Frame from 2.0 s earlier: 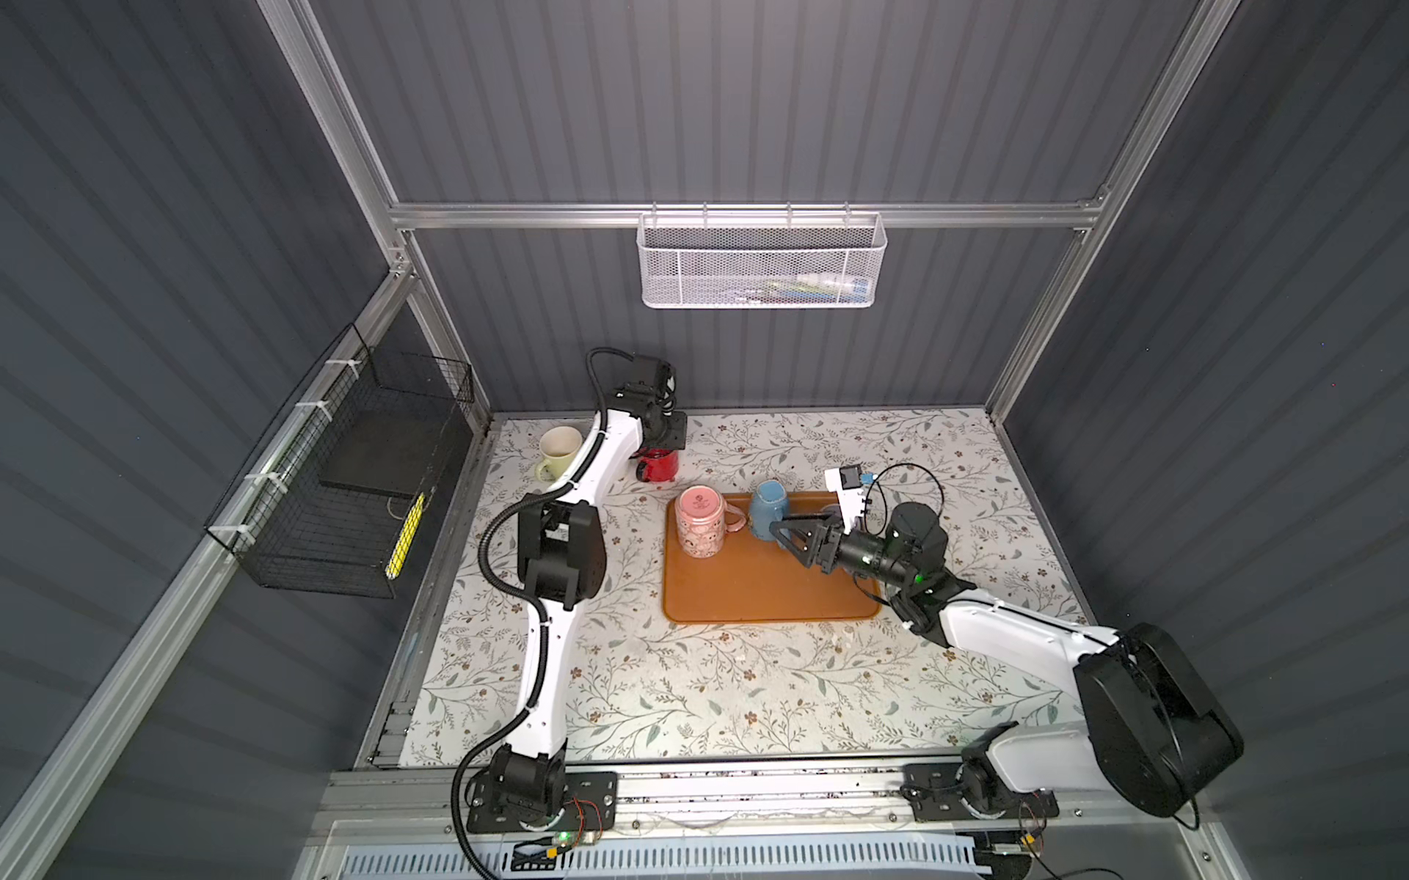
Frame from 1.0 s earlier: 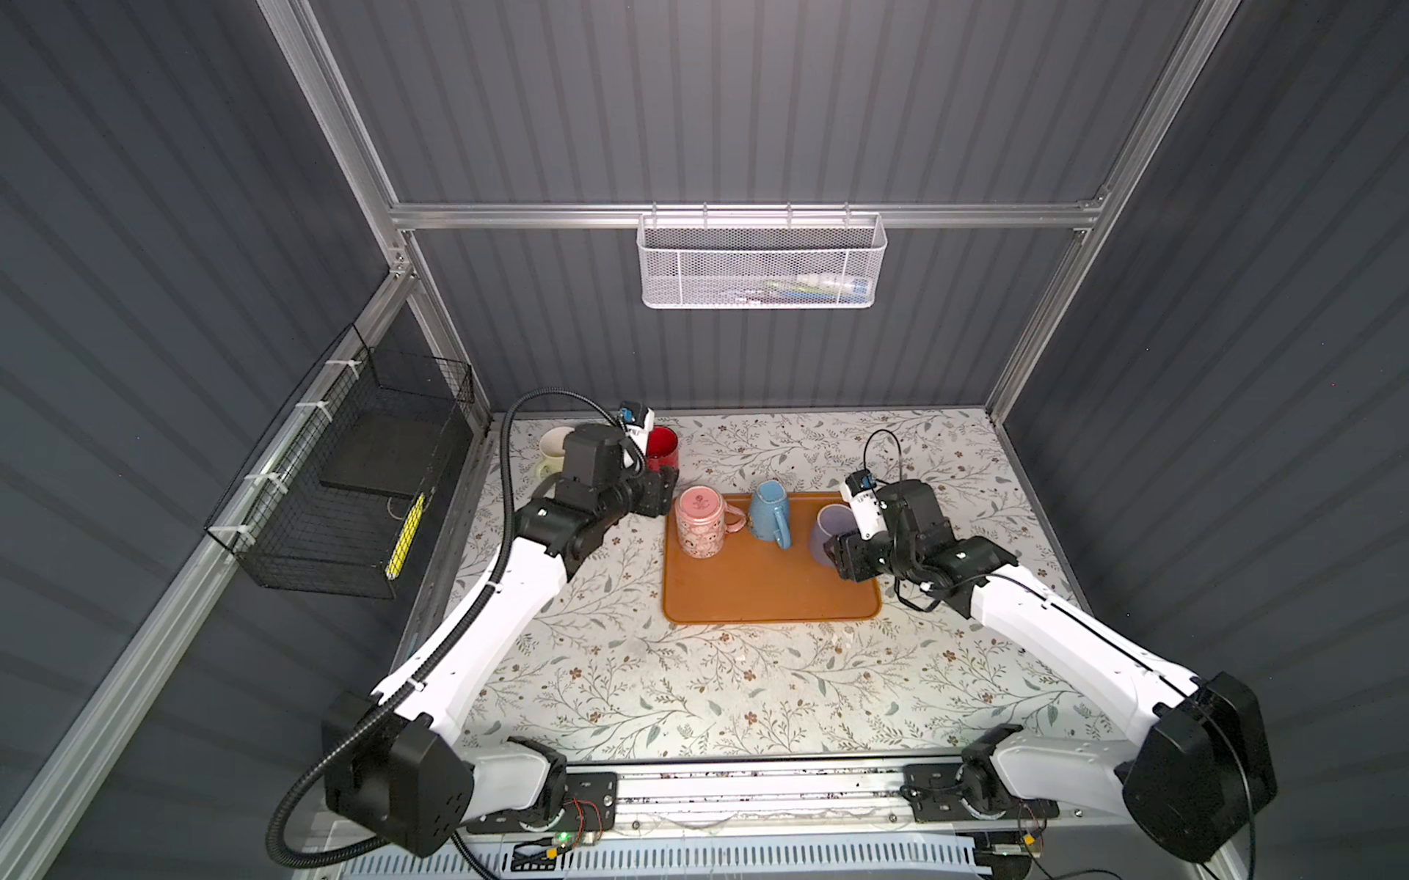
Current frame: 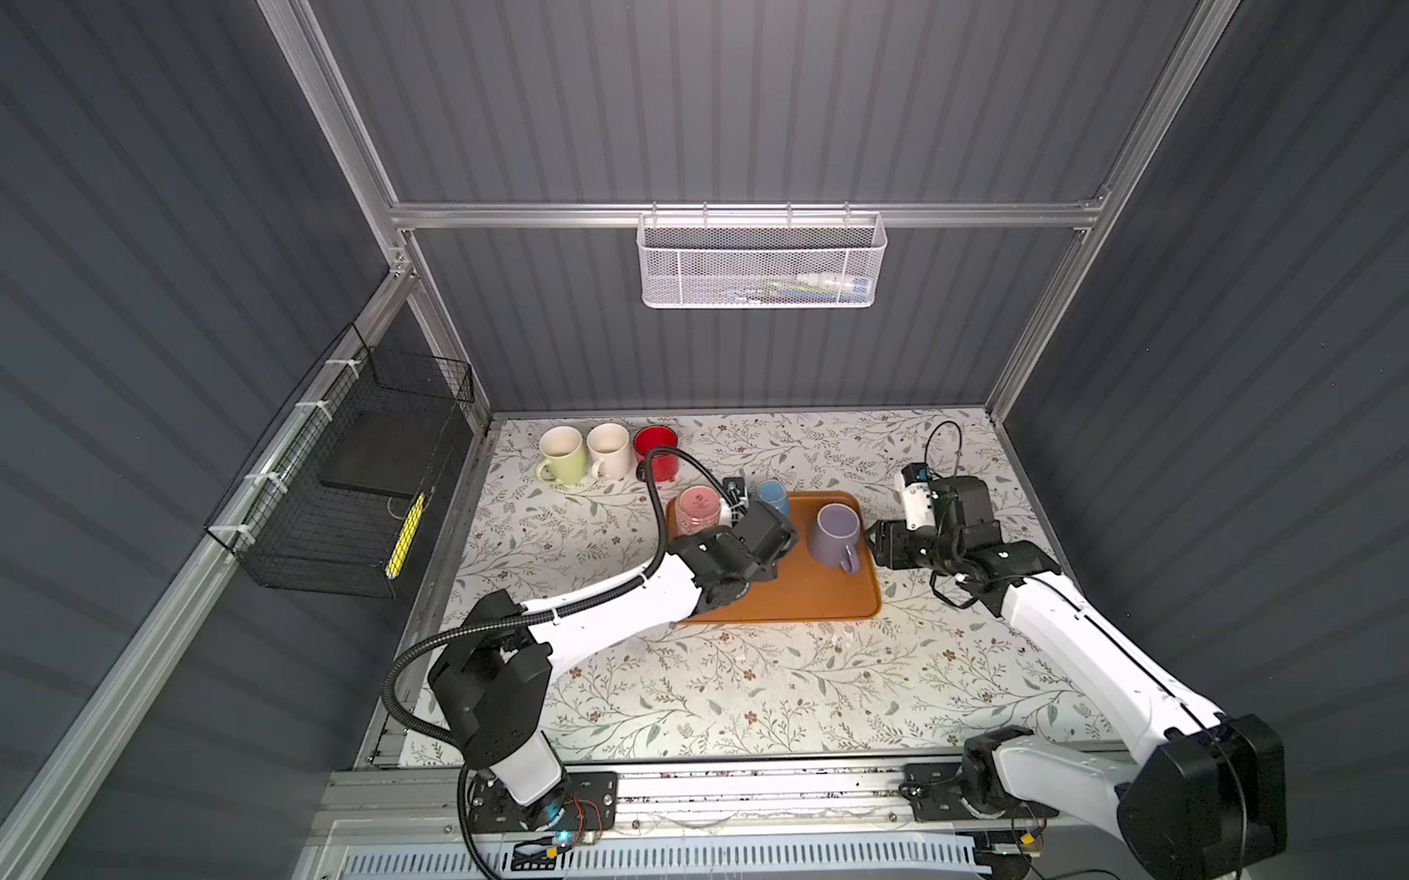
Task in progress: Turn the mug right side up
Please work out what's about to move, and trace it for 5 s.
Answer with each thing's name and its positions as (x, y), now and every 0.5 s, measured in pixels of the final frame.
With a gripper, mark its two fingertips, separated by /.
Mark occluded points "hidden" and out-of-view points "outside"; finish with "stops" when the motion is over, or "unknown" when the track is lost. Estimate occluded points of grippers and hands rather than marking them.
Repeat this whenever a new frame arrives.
robot's left gripper: (721, 544)/(762, 543) (670, 535)/(708, 524) (626, 543)/(658, 523) (634, 548)/(665, 530) (633, 546)/(663, 528) (632, 550)/(663, 532) (642, 548)/(671, 531) (645, 549)/(675, 533) (646, 552)/(676, 536) (653, 539)/(683, 524) (666, 521)/(695, 508)
robot's right gripper: (866, 536)/(899, 533) (823, 524)/(852, 514) (714, 508)/(737, 492) (690, 498)/(714, 486) (700, 515)/(724, 506) (704, 534)/(727, 528) (700, 523)/(725, 509) (702, 532)/(726, 513) (703, 554)/(725, 539) (689, 573)/(711, 559) (693, 585)/(716, 572)

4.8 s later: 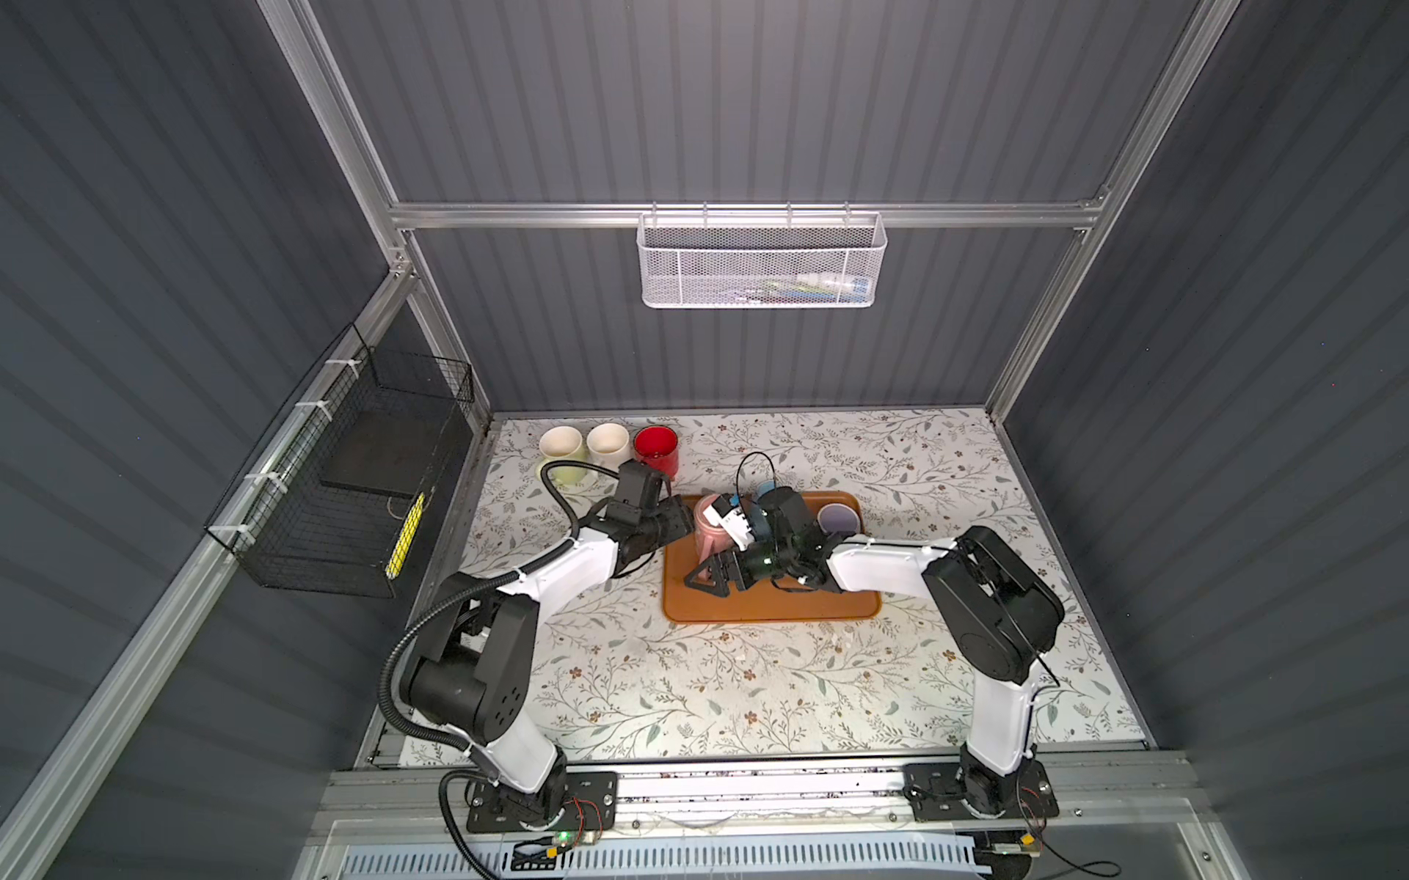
robot's left gripper: (662, 528)/(692, 514) (659, 516)/(691, 505) (670, 546)/(702, 548) (682, 568)/(714, 578) (686, 562)/(716, 570) (700, 554)/(724, 561) (702, 560)/(724, 568) (704, 561)/(717, 566) stops
robot's right gripper: (685, 583)/(706, 569) (714, 563)/(738, 547) (767, 539)/(800, 525) (799, 524)/(845, 505) (803, 519)/(846, 506) (806, 519)/(848, 506) (806, 519)/(848, 507) (807, 523)/(849, 511) (806, 525)/(848, 514) (808, 527)/(849, 515) (814, 533)/(856, 522)

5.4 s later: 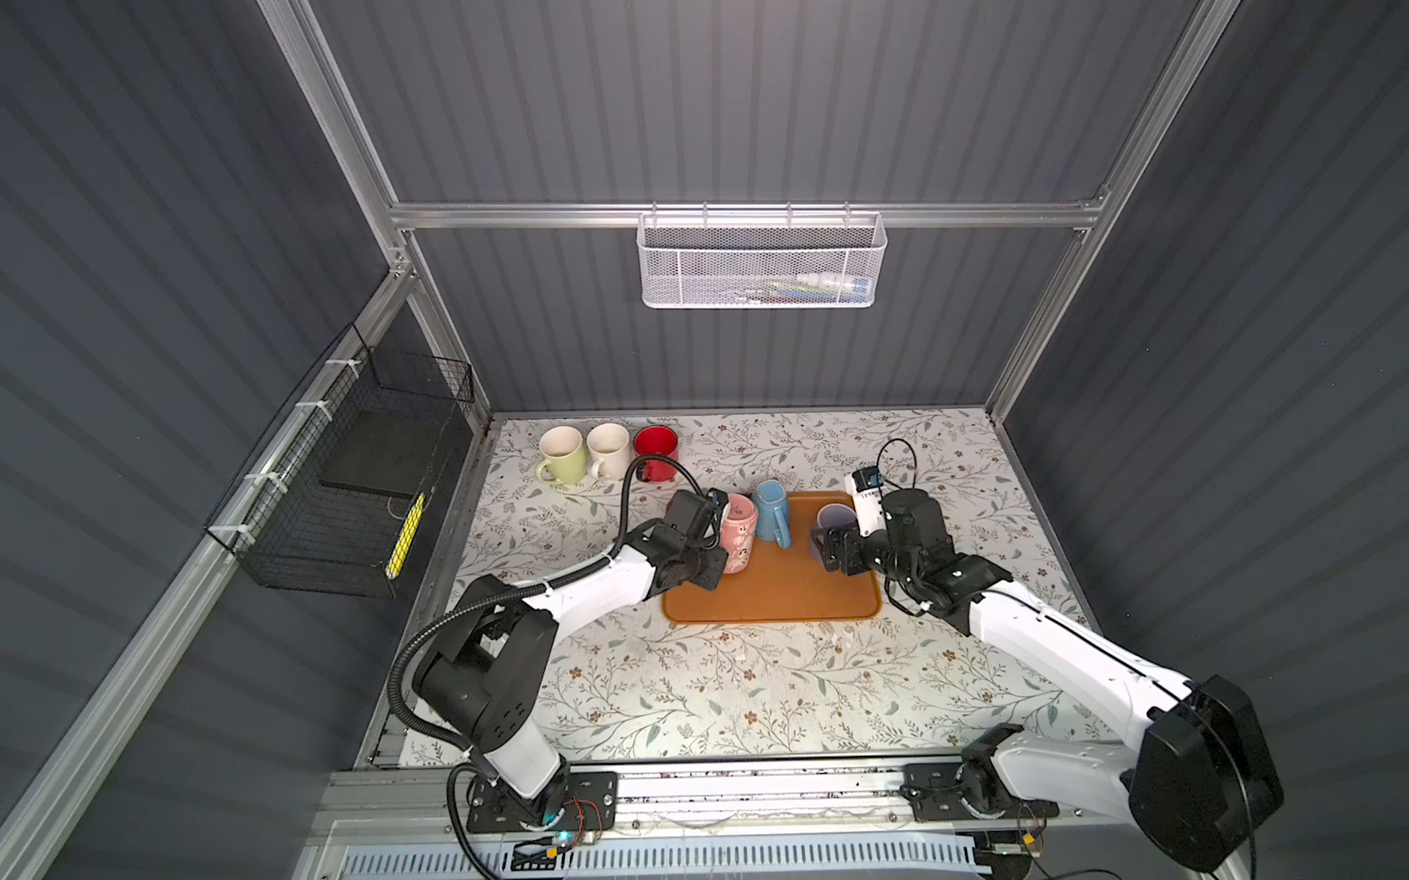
robot's left gripper: (710, 558)/(717, 561) (704, 571)/(713, 575) (697, 573)/(713, 580) (695, 571)/(713, 580) (691, 565)/(710, 577) (692, 576)/(710, 589) (696, 569)/(714, 582) (700, 563)/(717, 576) stops

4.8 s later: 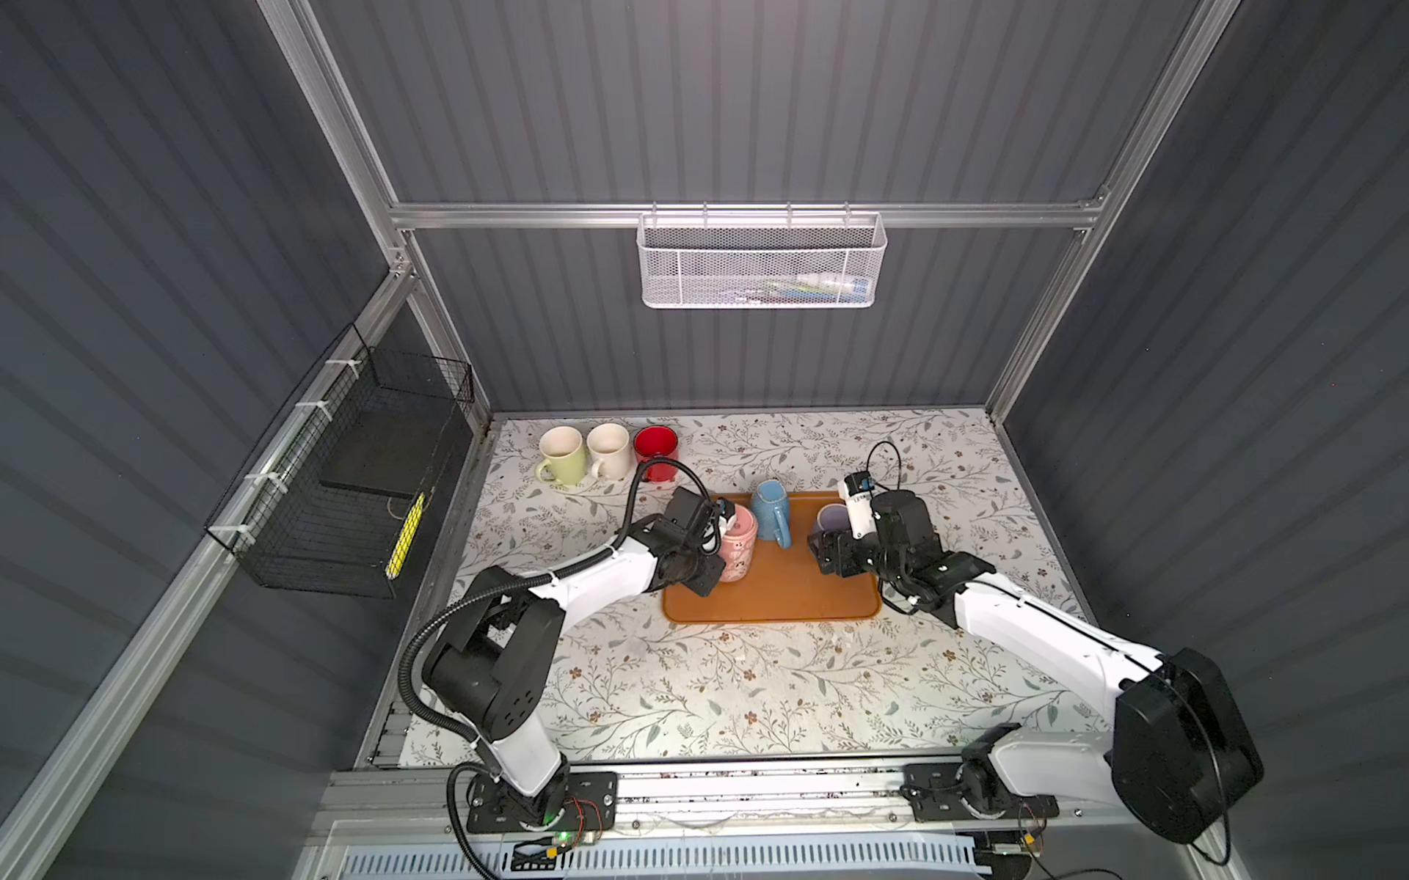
pink patterned mug: (735, 541) (740, 524) (749, 496) (768, 462) (782, 452) (785, 448) stops
robot's left gripper: (707, 566)/(714, 570) (715, 549)/(722, 553) (726, 525)/(733, 528) (754, 488)/(761, 491) (769, 485)/(774, 488) (771, 483)/(777, 486) (777, 480)/(782, 483) stops
robot's right gripper: (810, 539)/(851, 529) (810, 539)/(851, 529) (829, 527)/(868, 522) (836, 525)/(858, 516) (836, 515)/(844, 504) (829, 486)/(827, 474) (805, 481)/(801, 467) (801, 470)/(799, 462) (800, 467)/(799, 462) (800, 461)/(799, 456) (797, 456)/(796, 453)

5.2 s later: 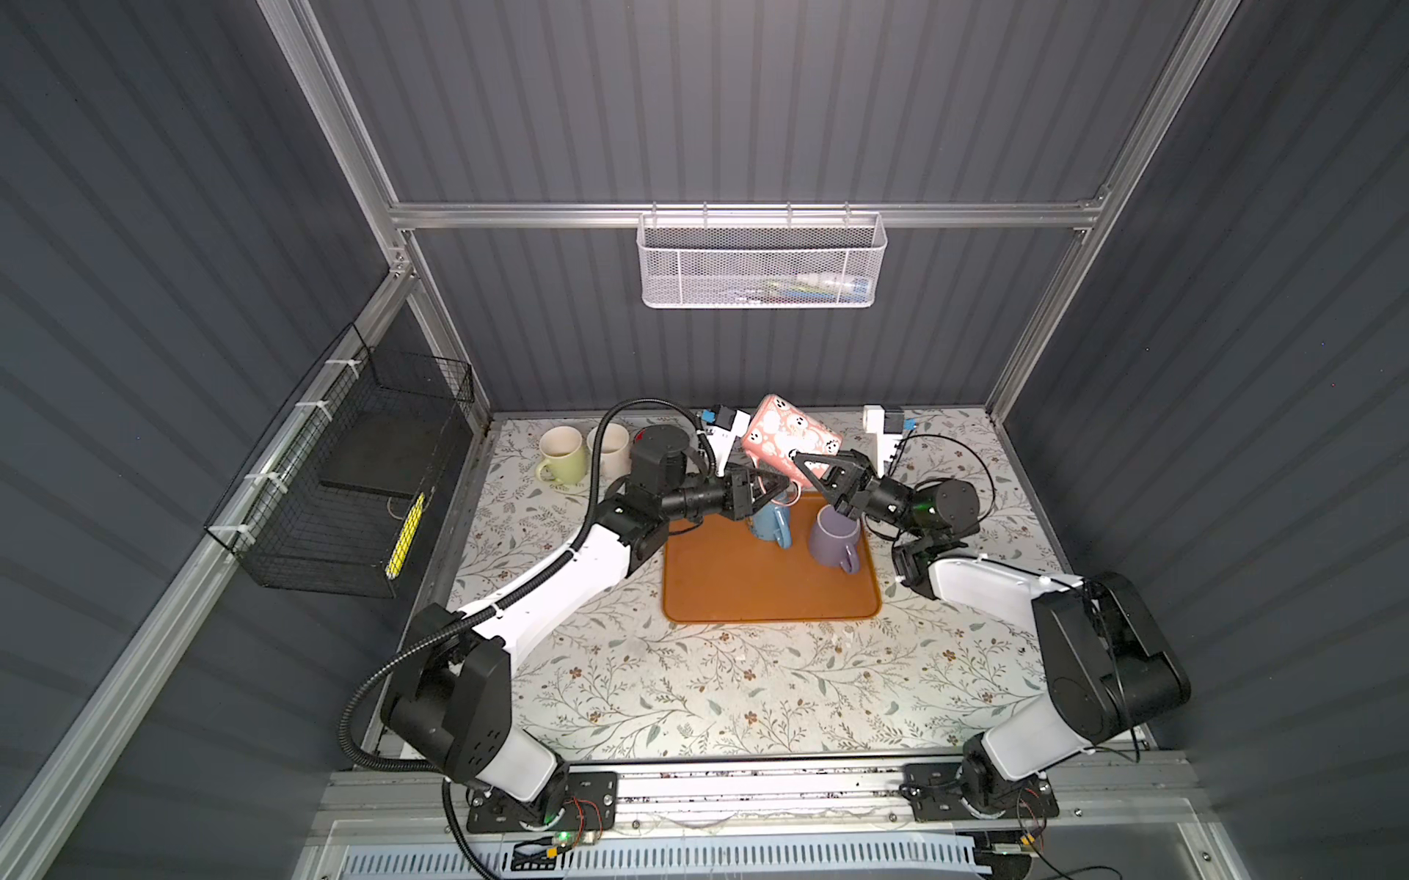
pink patterned mug: (790, 442) (801, 449) (807, 449) (830, 449) (871, 452) (889, 456) (891, 457) (890, 459) (887, 458) (884, 453) (880, 448)
robot's left gripper: (778, 480)/(787, 482) (766, 485)/(781, 490) (740, 481)/(758, 488) (709, 485)/(730, 493) (693, 497)/(714, 505) (700, 517)/(720, 526) stops
robot's right gripper: (796, 457)/(796, 454) (802, 454)/(803, 454) (799, 468)/(801, 468) (820, 436)/(824, 436) (864, 437)/(869, 438) (870, 448)/(875, 448) (871, 452)/(875, 452) (866, 454)/(870, 454) (865, 451)/(869, 451) stops

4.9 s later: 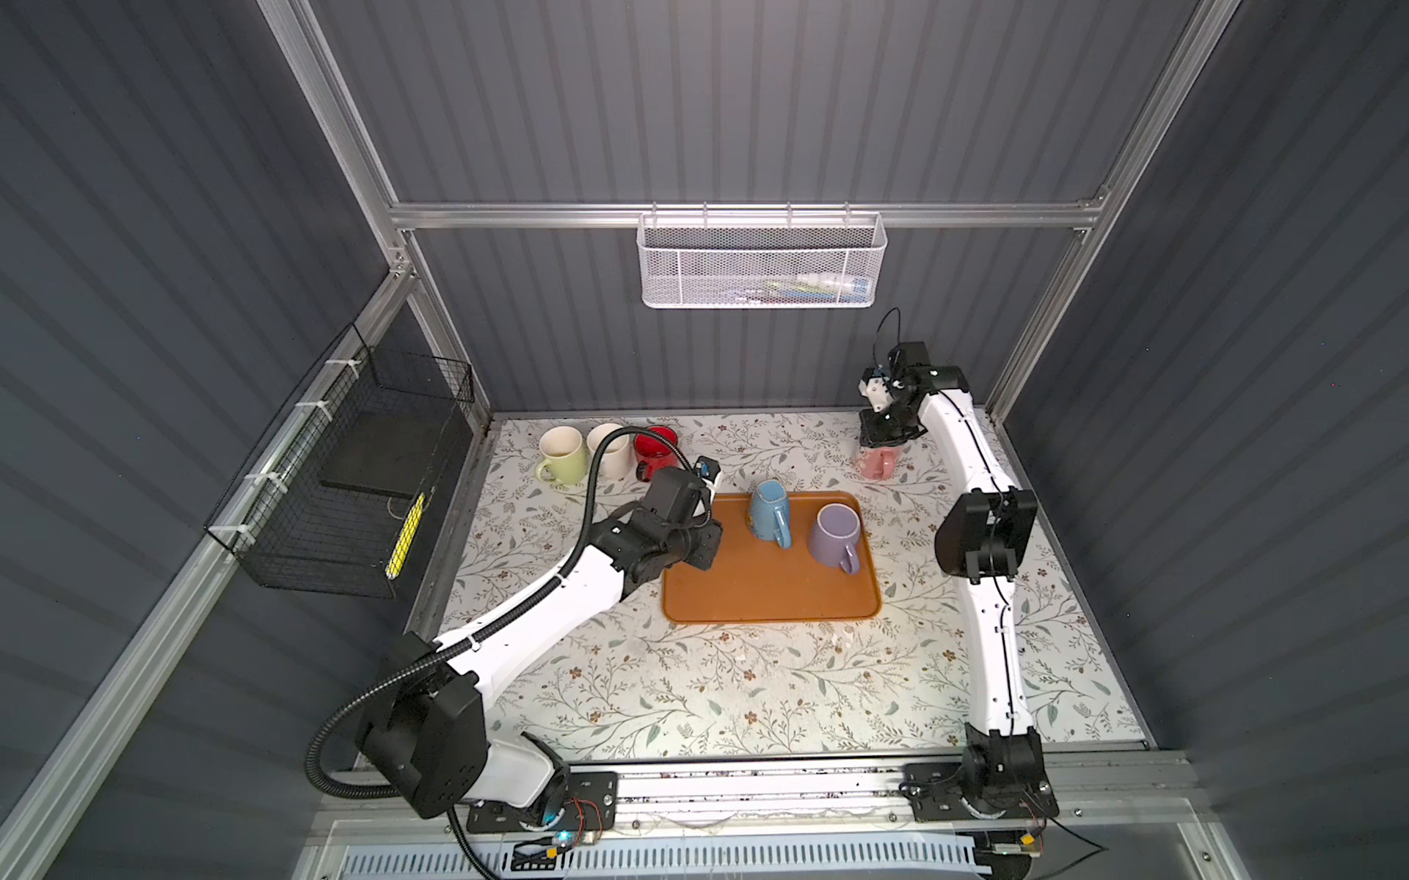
robot's left gripper: (700, 525)/(719, 533) (699, 525)/(719, 533) (698, 521)/(720, 530) (710, 520)/(733, 530) (744, 528)/(766, 539) (757, 525)/(781, 528) (781, 530)/(807, 529) (778, 538)/(804, 537) (776, 533)/(802, 530) (752, 546)/(776, 544) (749, 532)/(774, 531)
robot's right gripper: (859, 443)/(871, 441) (856, 440)/(873, 438) (859, 415)/(884, 410) (865, 426)/(895, 418) (894, 467)/(931, 461) (897, 504)/(937, 503) (889, 507)/(929, 507) stops

